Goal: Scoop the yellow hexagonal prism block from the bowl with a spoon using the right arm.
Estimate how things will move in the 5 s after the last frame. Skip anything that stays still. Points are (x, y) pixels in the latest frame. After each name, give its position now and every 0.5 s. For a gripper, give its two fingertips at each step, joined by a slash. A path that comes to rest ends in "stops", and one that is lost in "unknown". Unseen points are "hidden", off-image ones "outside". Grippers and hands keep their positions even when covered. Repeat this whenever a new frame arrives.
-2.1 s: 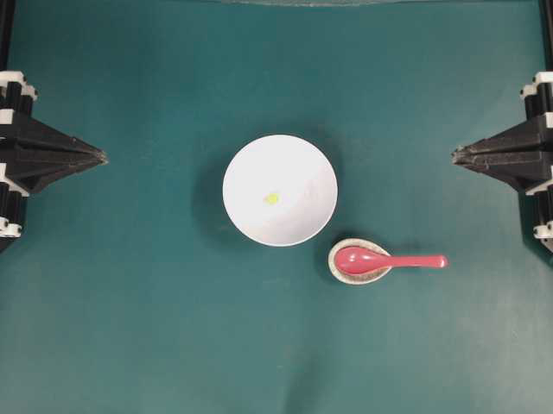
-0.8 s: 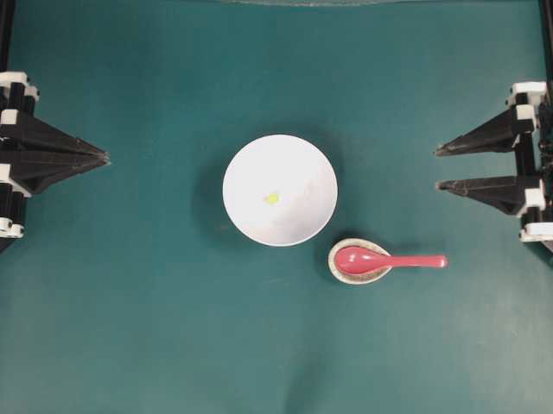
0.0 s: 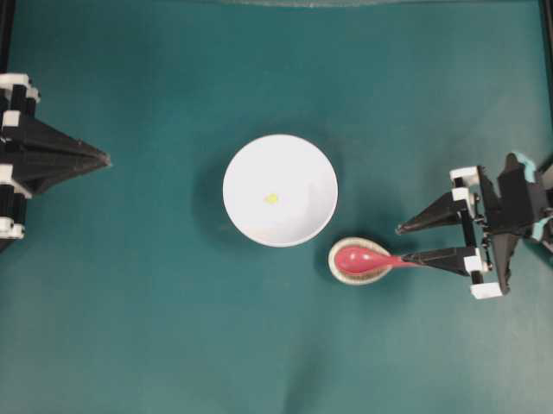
red spoon: (385, 260) (385, 260) (385, 260) (385, 260) (385, 260) (385, 260) (384, 259) (384, 260) (380, 252) (363, 212) (344, 161)
robot's right gripper: (411, 270)/(403, 221) (408, 289)/(403, 241) (407, 282)/(403, 236) (407, 281)/(404, 235) (407, 278)/(404, 237) (408, 278)/(404, 238) (407, 273)/(405, 243) (407, 275)/(404, 244) (407, 272)/(404, 240) (385, 233)/(385, 200) (365, 175)/(367, 142)

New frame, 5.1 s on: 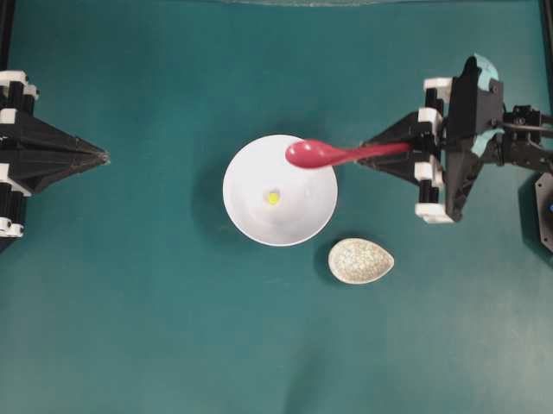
red spoon: (342, 154) (333, 157) (323, 167) (315, 185) (311, 190) (309, 193) (287, 179) (282, 173) (288, 172) (296, 169) (312, 162)
yellow hexagonal block: (272, 198) (272, 198) (272, 198) (272, 198) (272, 198) (271, 197) (255, 184) (249, 176) (251, 170) (287, 201) (283, 198)
robot's right gripper: (363, 169)/(366, 136) (359, 165)/(362, 131) (343, 181)/(345, 148) (334, 198)/(333, 168) (335, 204)/(332, 175) (326, 201)/(325, 173) (297, 184)/(298, 155) (293, 180)/(294, 152) (303, 179)/(305, 150) (302, 177)/(304, 147) (332, 171)/(329, 137)

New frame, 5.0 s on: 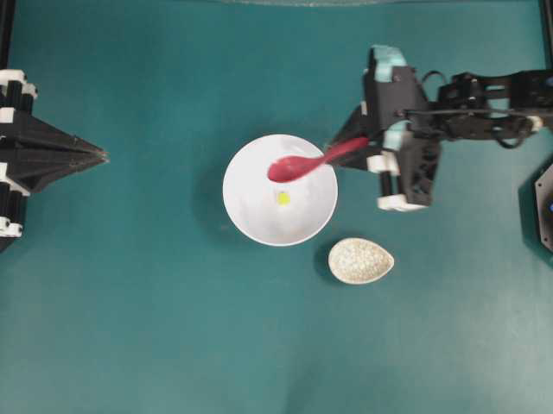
red spoon: (313, 162) (368, 196) (390, 242) (389, 259) (381, 260) (382, 261) (388, 261) stops
robot's right gripper: (333, 172)/(330, 137) (393, 202)/(390, 168) (414, 250)/(409, 219) (407, 268)/(403, 238) (408, 274)/(403, 235) (408, 277)/(401, 227) (395, 271)/(389, 218) (409, 265)/(406, 214) (414, 283)/(410, 234) stops

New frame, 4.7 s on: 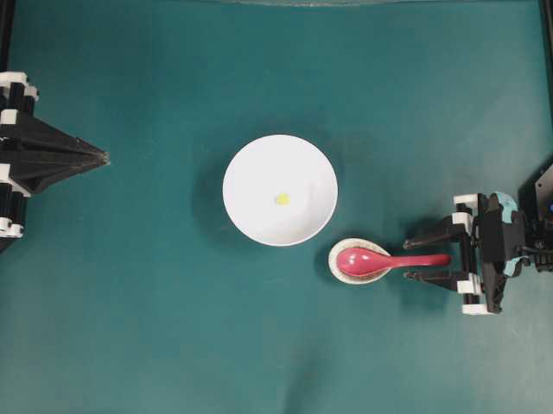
red spoon: (388, 261) (388, 261) (388, 261) (388, 261) (384, 258) (373, 232) (361, 205) (350, 189) (342, 190) (334, 191) (326, 191)
robot's right gripper: (414, 284)/(411, 235) (413, 285)/(409, 237) (412, 284)/(409, 239) (411, 280)/(409, 243) (410, 277)/(407, 246) (398, 253)/(397, 221) (385, 210)/(386, 178) (379, 190)/(379, 160) (350, 185)/(352, 156) (350, 187)/(351, 158) (340, 199)/(340, 171)

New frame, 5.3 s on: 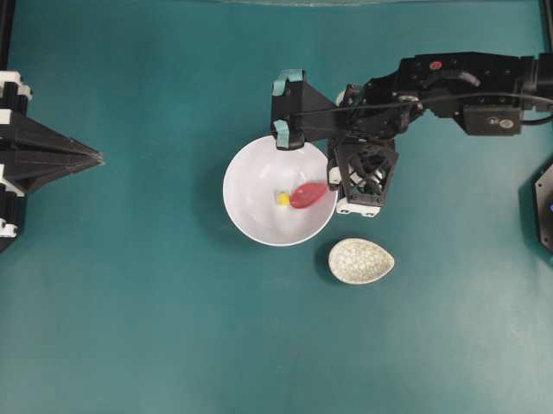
red spoon: (321, 189) (307, 195) (292, 187) (283, 183) (276, 180) (274, 176) (274, 173) (271, 170) (269, 167) (268, 169) (266, 173)
yellow hexagonal block: (283, 198) (273, 197) (256, 186) (249, 182) (243, 180) (240, 178) (239, 174) (237, 172) (236, 169) (232, 170) (226, 174)
robot's left gripper: (93, 154)/(92, 165) (93, 154)/(92, 165) (87, 151)/(86, 163) (85, 150)/(84, 162) stops
robot's right gripper: (335, 197)/(334, 168) (321, 201)/(320, 173) (303, 194)/(304, 165) (290, 186)/(291, 157) (287, 185)/(289, 155) (282, 182)/(284, 152) (285, 181)/(287, 151) (285, 180)/(286, 150) (285, 177)/(287, 146) (283, 182)/(285, 151) (283, 186)/(285, 153)

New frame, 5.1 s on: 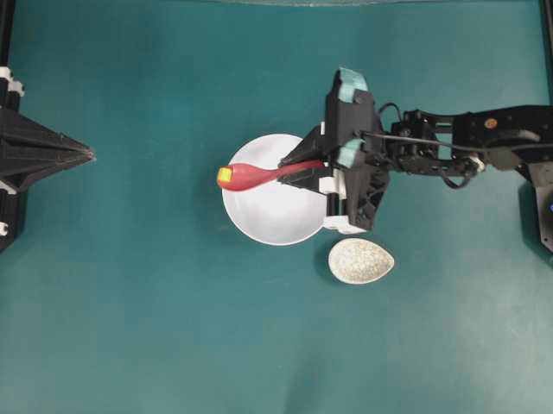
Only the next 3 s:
red spoon: (266, 174) (274, 161) (298, 159) (317, 157) (317, 158) (319, 159) (321, 161)
yellow hexagonal block: (225, 174) (231, 158) (256, 156) (277, 155) (277, 155) (280, 157) (283, 160)
robot's right gripper: (283, 189)/(285, 155) (298, 177)/(301, 141) (339, 174)/(341, 136) (341, 175)/(343, 138) (341, 175)/(344, 138) (342, 176)/(344, 138) (347, 178)/(349, 141)

